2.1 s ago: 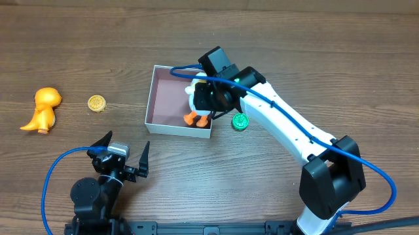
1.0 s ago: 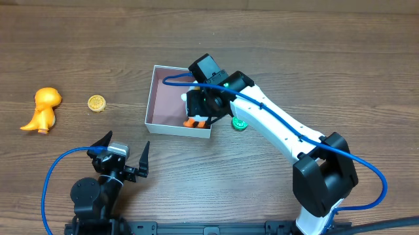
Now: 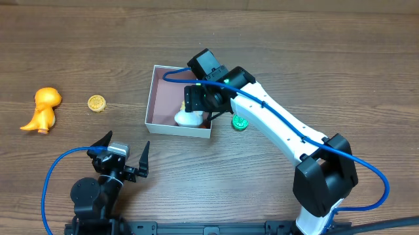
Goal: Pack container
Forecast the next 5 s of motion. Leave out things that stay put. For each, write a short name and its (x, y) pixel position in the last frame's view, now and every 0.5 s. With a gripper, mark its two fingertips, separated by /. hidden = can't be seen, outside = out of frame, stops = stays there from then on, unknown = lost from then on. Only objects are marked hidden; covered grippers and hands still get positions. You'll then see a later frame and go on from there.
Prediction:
white and yellow plush duck: (192, 112) (192, 112) (192, 112) (193, 110) (195, 110) (195, 110) (196, 110) (197, 109) (199, 109) (201, 108) (204, 108)
robot's right gripper: (188, 104)/(211, 104) (184, 98)/(184, 98) (184, 109)/(184, 109) (192, 114)/(192, 114) (202, 112)/(202, 112) (185, 87)/(186, 87) (181, 105)/(182, 105) (186, 110)/(187, 110) (194, 110)/(194, 110) (195, 108)/(196, 108) (194, 107)/(197, 106)

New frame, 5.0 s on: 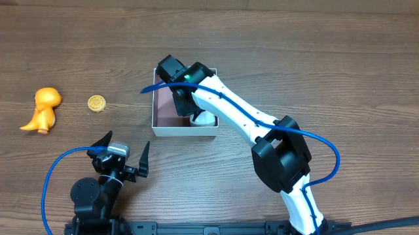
robot's left gripper: (113, 133)/(147, 142) (113, 133)/(147, 142) (113, 133)/(147, 142) (113, 133)/(147, 142) (113, 133)/(147, 142) (113, 133)/(147, 142) (112, 132)/(147, 142) (113, 127)/(147, 136) (105, 95)/(145, 114) (89, 83)/(130, 94) (52, 97)/(94, 96)
robot's right gripper: (194, 107)/(197, 106) (188, 96)/(195, 94) (214, 68)/(244, 64) (238, 56)/(273, 54) (302, 50)/(336, 59) (307, 59)/(338, 71) (306, 66)/(337, 77) (307, 54)/(337, 66) stops

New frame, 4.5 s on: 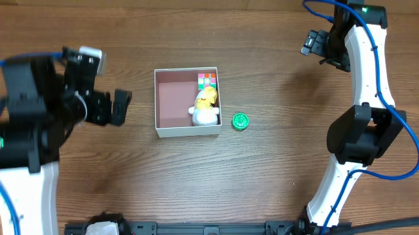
robot's left gripper: (89, 83)/(130, 94) (52, 97)/(94, 96) (26, 115)/(64, 106) (20, 94)/(58, 88) (42, 105)/(75, 102) (33, 109)/(66, 105) (28, 110)/(61, 107) (26, 113)/(59, 108) stops

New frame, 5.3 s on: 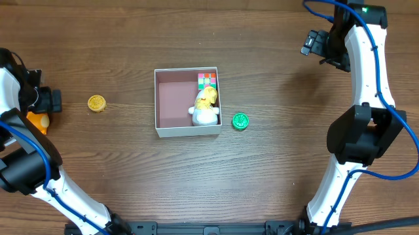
orange toy dinosaur: (39, 112) (41, 113) (43, 114) (46, 101) (50, 87) (77, 76) (139, 67) (175, 72) (183, 91) (177, 102) (175, 103)
robot's left gripper: (29, 114)/(61, 110) (32, 114)/(59, 111) (39, 116)/(55, 114) (47, 116)/(49, 116) (41, 99)/(43, 98) (65, 74)/(68, 74) (132, 59)/(136, 59) (173, 71)/(178, 71) (173, 84)/(178, 84) (173, 86)/(179, 86) (138, 71)/(156, 69)

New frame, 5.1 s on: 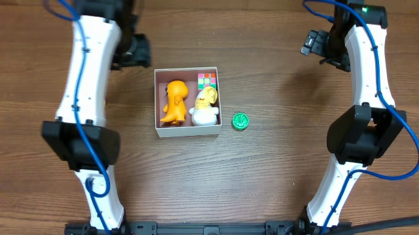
robot's left gripper: (119, 68)/(144, 65) (80, 91)/(115, 83) (74, 109)/(106, 102) (72, 97)/(104, 93) (81, 99)/(112, 96) (86, 106)/(115, 103) (86, 105)/(116, 102) (87, 108)/(116, 105) (91, 107)/(110, 105) stops

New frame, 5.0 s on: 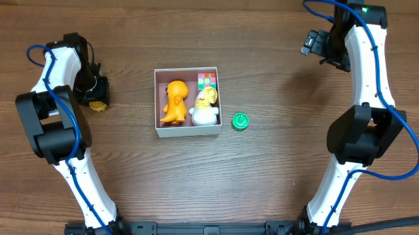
small yellow disc: (98, 103) (92, 92) (128, 63) (182, 74) (191, 89) (192, 93) stops
robot's left gripper: (93, 105)/(108, 103) (87, 92)/(102, 91) (123, 60)/(139, 62) (184, 67)/(200, 75) (189, 68)/(205, 76) (184, 66)/(201, 75) (160, 66)/(189, 78) (160, 71)/(189, 82) (159, 67)/(189, 78) (150, 66)/(181, 76) (159, 70)/(190, 79)

